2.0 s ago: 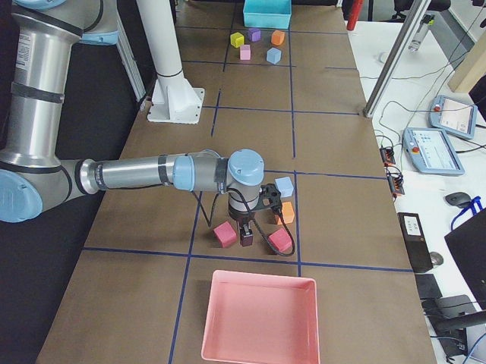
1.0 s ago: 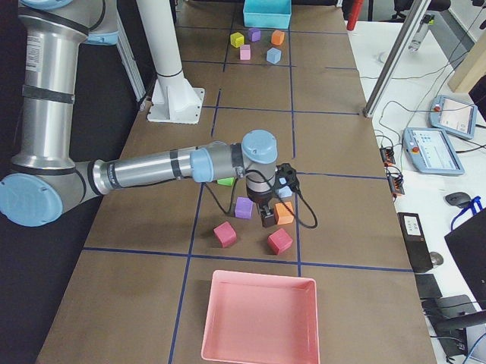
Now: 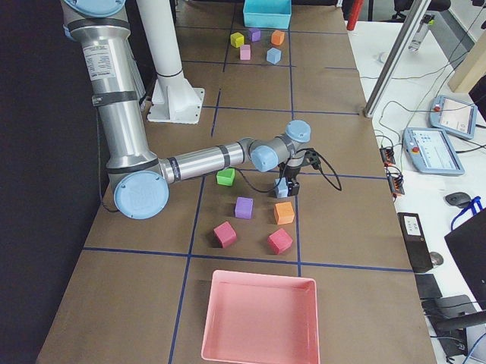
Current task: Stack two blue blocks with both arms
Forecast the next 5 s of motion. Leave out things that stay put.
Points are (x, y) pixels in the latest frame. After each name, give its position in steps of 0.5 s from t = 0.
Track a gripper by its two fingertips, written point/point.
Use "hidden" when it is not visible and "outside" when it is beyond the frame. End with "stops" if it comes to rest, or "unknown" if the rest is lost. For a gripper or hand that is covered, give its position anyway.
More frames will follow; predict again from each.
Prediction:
light blue block: (284, 187) (284, 187) (284, 187) (284, 186) (286, 171) (288, 137) (284, 125) (280, 114) (277, 104) stops
robot's right gripper: (282, 178)/(290, 195) (281, 178)/(289, 195) (280, 182)/(287, 198) (279, 183)/(285, 195) (286, 168)/(290, 177) (286, 126)/(287, 134) (279, 103)/(279, 110) (276, 100)/(275, 107) (282, 87)/(282, 99) (298, 99)/(301, 113) (296, 156)/(307, 173)

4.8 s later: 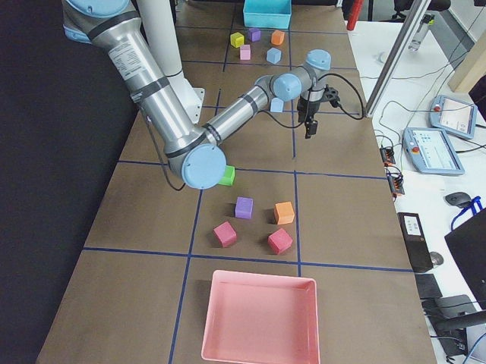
light blue block: (273, 55) (273, 55) (273, 55) (273, 55) (273, 55) (273, 55) (274, 56) (278, 60) (283, 63) (285, 70) (283, 81)
robot's left gripper: outside outside (277, 9)/(271, 14) (274, 32)/(267, 38) (276, 44)/(269, 50) (273, 49)/(266, 55) (273, 54)/(267, 60) (274, 58)/(269, 61) (280, 60)/(277, 64) (284, 72)/(282, 77) (281, 91)/(280, 97)
robot's right gripper: (300, 123)/(307, 138) (284, 189)/(297, 209) (255, 226)/(267, 250) stops

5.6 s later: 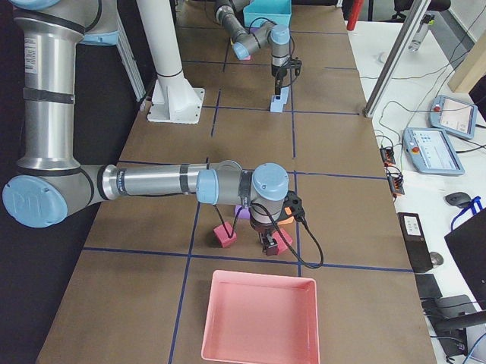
robot's left gripper: (279, 93)/(277, 100) (277, 89)/(275, 99) (279, 71)/(277, 80) (283, 39)/(278, 47) (279, 6)/(274, 12) outside/(266, 4) outside/(261, 2) outside stops

